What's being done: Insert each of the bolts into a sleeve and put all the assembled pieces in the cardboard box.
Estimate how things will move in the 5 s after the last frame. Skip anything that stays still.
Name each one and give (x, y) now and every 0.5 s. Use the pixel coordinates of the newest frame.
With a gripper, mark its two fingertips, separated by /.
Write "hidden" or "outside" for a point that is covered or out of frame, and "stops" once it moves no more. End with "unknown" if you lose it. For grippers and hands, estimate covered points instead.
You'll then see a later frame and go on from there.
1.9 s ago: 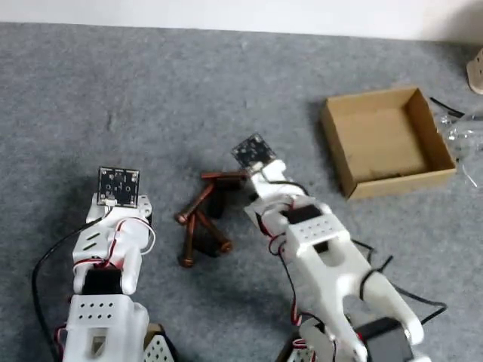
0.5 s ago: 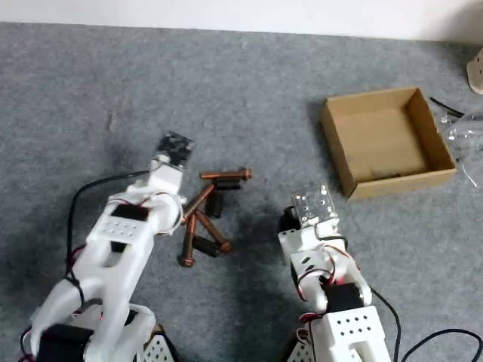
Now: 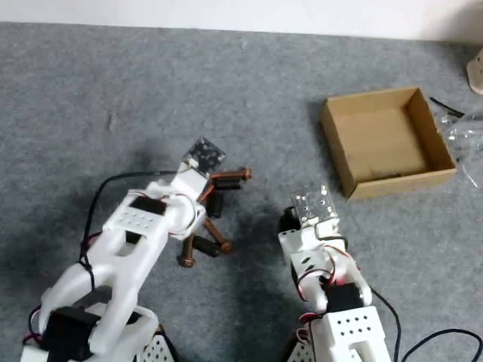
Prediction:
copper bolt: (195, 204) (195, 204) (192, 203) (184, 200) (177, 197) (152, 211) (133, 202) (127, 204) stops
left gripper: (180, 201)/(195, 212) (182, 202)/(198, 216) (183, 202)/(189, 210) (176, 200)/(183, 207) (170, 197)/(176, 204) (141, 208)/(143, 217) (122, 198)/(125, 210) (100, 181)/(109, 198) (107, 196)/(127, 178) (114, 207)/(126, 180) (116, 209)/(126, 187)

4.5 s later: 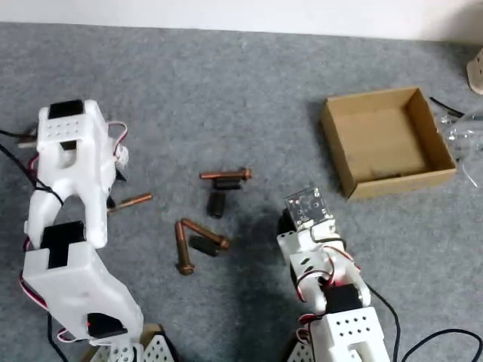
copper bolt: (127, 204) (125, 205) (124, 205) (117, 198) (90, 167) (91, 181) (145, 193) (157, 191) (162, 179) (183, 170) (202, 178)
black sleeve: (291, 219) (291, 219) (291, 219) (291, 219) (291, 219) (290, 220) (284, 220) (273, 218) (251, 217) (236, 217) (229, 221)
left gripper: (114, 207)/(126, 180) (116, 209)/(126, 187) (119, 210)/(125, 194) (115, 203)/(120, 191) (86, 169)/(94, 161) (86, 181)/(97, 173) (139, 191)/(151, 185) (151, 188)/(163, 182) (157, 177)/(169, 171) (177, 169)/(190, 163) (196, 176)/(209, 171)
right gripper: (281, 219)/(298, 213) (281, 219)/(298, 213) (281, 219)/(298, 213) (281, 219)/(298, 213) (281, 219)/(298, 213) (280, 219)/(296, 213) (274, 219)/(290, 212) (262, 217)/(277, 210) (239, 217)/(254, 207) (224, 218)/(239, 206) (217, 221)/(232, 208)

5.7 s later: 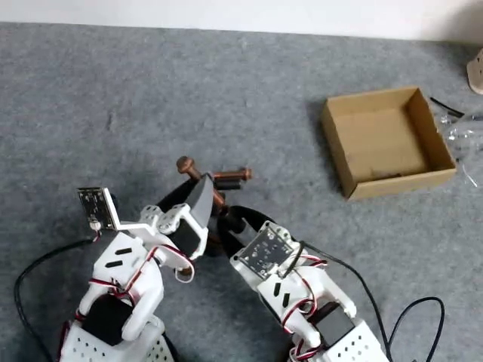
copper bolt: (202, 182) (210, 190) (218, 197) (226, 205) (249, 211) (278, 199) (315, 192) (334, 198) hidden hidden hidden
black sleeve: (232, 219) (234, 218) (237, 217) (239, 216) (249, 211) (278, 199) (315, 193) (333, 198) hidden hidden hidden
left gripper: (194, 178)/(208, 173) (202, 186)/(216, 182) (209, 194)/(224, 191) (217, 202)/(232, 200) (158, 179)/(207, 161) (141, 188)/(182, 166) (134, 192)/(143, 188) (133, 211)/(140, 211) (131, 212)/(138, 212) stops
right gripper: (220, 219)/(234, 207) (222, 218)/(237, 205) (225, 217)/(240, 204) (228, 216)/(242, 202) (237, 213)/(253, 197) (265, 200)/(283, 186) (301, 191)/(321, 184) (319, 193)/(340, 190) (346, 179)/(359, 184) (372, 165)/(379, 179) (371, 164)/(381, 182)

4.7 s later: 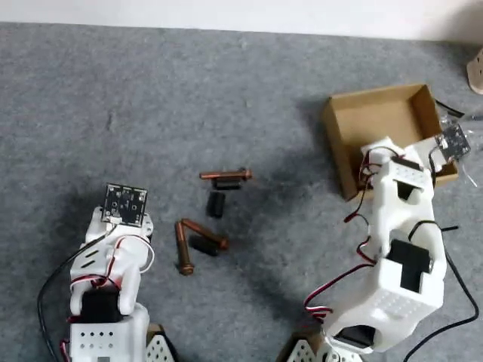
left gripper: (129, 213)/(137, 213) (129, 213)/(137, 213) (129, 213)/(137, 213) (126, 212)/(133, 212) (115, 209)/(123, 208) stops
right gripper: (374, 169)/(380, 183) (368, 161)/(381, 182) (358, 144)/(383, 164) (256, 174)/(291, 178) (206, 233)/(230, 216) (196, 251)/(214, 229) (197, 252)/(214, 230) (199, 254)/(212, 232) (199, 250)/(211, 230) (201, 241)/(214, 224) (211, 233)/(226, 218)

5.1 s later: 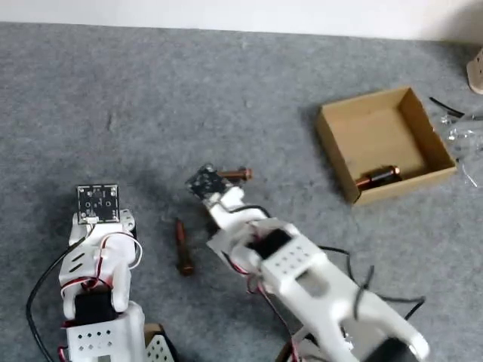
black sleeve: hidden (240, 217) (288, 216) (286, 207) hidden hidden hidden hidden hidden (316, 209) (346, 213)
right gripper: (213, 232)/(228, 217) (234, 222)/(251, 210) (279, 219)/(299, 212) (278, 211)/(298, 204) (278, 215)/(299, 207) (279, 217)/(299, 210) (280, 219)/(299, 211) (283, 218)/(301, 211) (290, 215)/(306, 209) (306, 211)/(325, 208) (334, 212)/(356, 213)

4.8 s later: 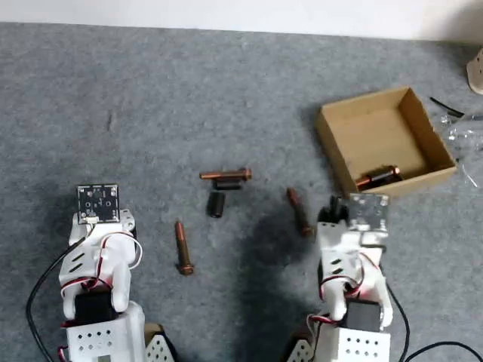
copper bolt: (183, 248) (183, 248) (183, 248) (183, 248) (183, 248) (183, 248) (179, 249) (166, 217) (146, 194) (135, 195) (135, 199)
black sleeve: (336, 209) (361, 219) (371, 222) (371, 222) (371, 221) (371, 221) (371, 221) (371, 221) (371, 221) (368, 218) (366, 216)
left gripper: (113, 207)/(121, 207) (113, 207)/(121, 207) (115, 211)/(124, 210) (140, 201)/(152, 201) (166, 230)/(185, 230) (171, 249)/(190, 248) (172, 253)/(184, 253) (158, 219)/(165, 224) (136, 192)/(140, 201) (126, 192)/(129, 202) (121, 182)/(135, 194)
right gripper: (325, 210)/(346, 209) (349, 216)/(370, 220) (359, 219)/(380, 225) (359, 219)/(380, 225) (359, 217)/(380, 224) (359, 217)/(380, 224) (359, 217)/(380, 224) (359, 217)/(380, 224) (359, 217)/(380, 224) (357, 214)/(378, 220) (355, 213)/(376, 218)

